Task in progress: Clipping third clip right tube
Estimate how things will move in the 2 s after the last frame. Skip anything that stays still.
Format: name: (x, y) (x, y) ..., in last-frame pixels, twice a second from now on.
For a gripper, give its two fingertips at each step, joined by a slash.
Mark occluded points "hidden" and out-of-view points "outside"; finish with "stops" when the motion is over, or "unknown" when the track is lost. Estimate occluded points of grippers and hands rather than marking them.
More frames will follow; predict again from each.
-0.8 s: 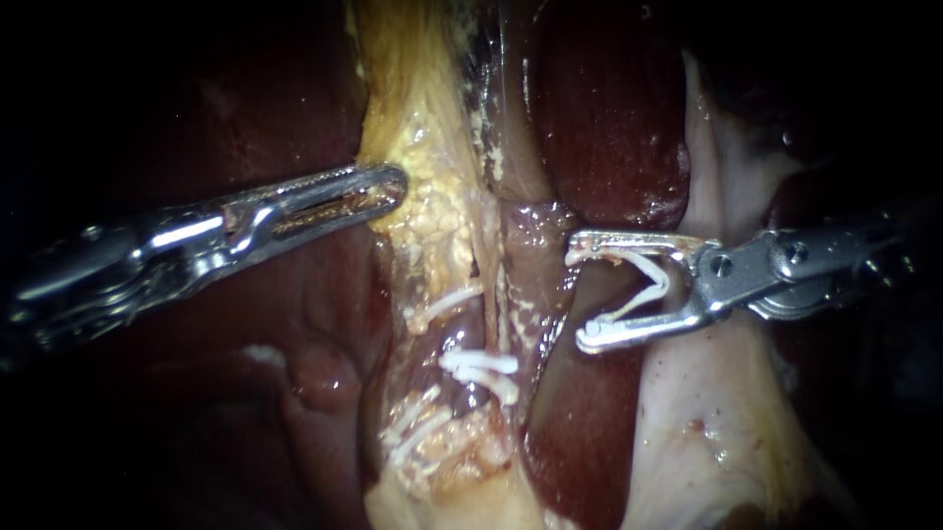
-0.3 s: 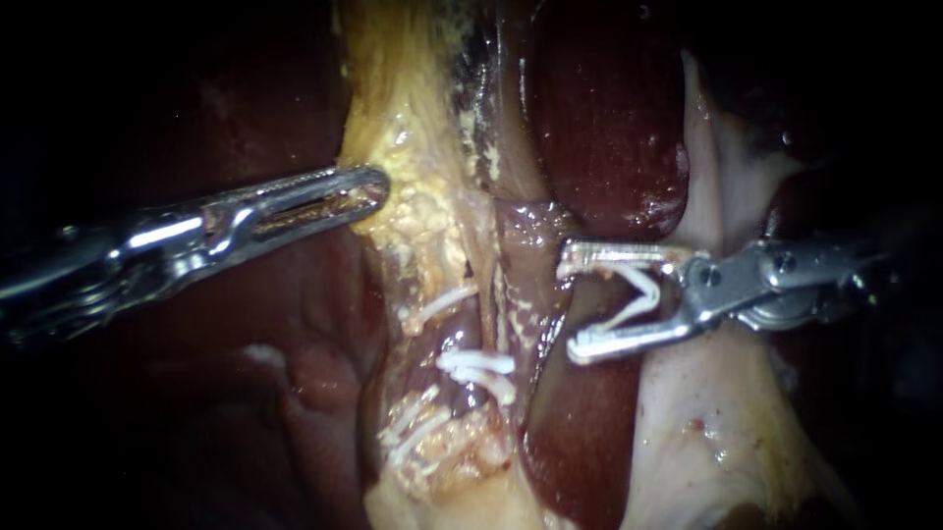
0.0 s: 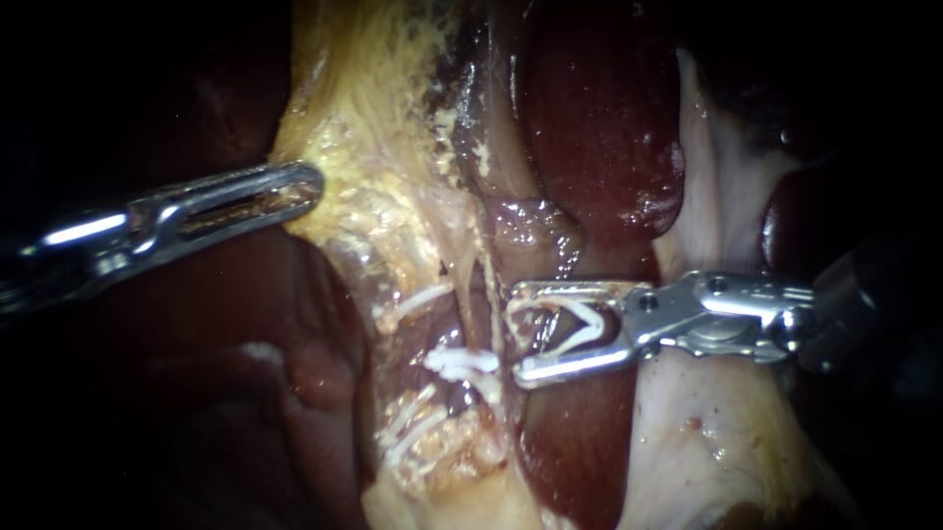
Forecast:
white surgical clip: (561, 328) (511, 319) (471, 322) (436, 347) (436, 339)
yellow gallbladder: (376, 128) (355, 131) stops
left gripper: (320, 180)/(318, 196) (298, 190)/(296, 208) stops
right gripper: (513, 294)/(517, 375) (464, 293)/(467, 356) (426, 300)/(432, 355) (383, 334)/(395, 381) (387, 339)/(392, 350)

